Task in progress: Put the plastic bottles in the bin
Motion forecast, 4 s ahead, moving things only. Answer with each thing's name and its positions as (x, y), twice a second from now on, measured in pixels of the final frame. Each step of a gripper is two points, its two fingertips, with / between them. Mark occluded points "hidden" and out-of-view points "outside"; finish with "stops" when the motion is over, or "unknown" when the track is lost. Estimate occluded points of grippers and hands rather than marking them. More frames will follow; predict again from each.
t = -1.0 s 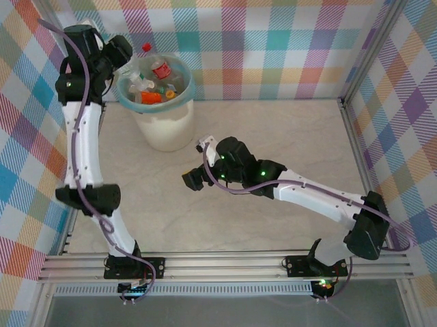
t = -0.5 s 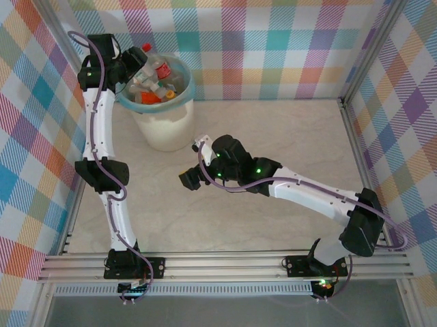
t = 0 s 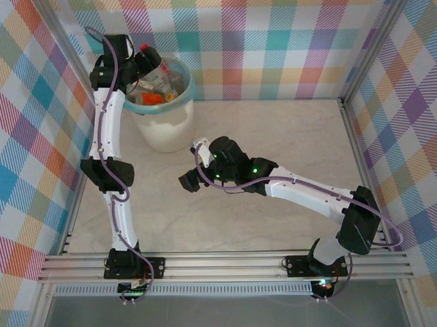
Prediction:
robot's left gripper: (140, 69)/(156, 58) (124, 57)/(139, 47) (148, 71)/(160, 65) (147, 70)/(160, 64) (111, 99)/(131, 93) (130, 170)/(150, 166) (130, 170)/(149, 167) (141, 160)/(163, 158) (141, 161)/(163, 160)
robot's right gripper: (181, 177)/(200, 161) (182, 178)/(200, 161) (182, 179)/(201, 162) (182, 179)/(200, 163) (204, 160)/(225, 146) (276, 158)/(301, 156) (284, 164)/(307, 162) (290, 155)/(312, 155) (289, 156)/(311, 156)

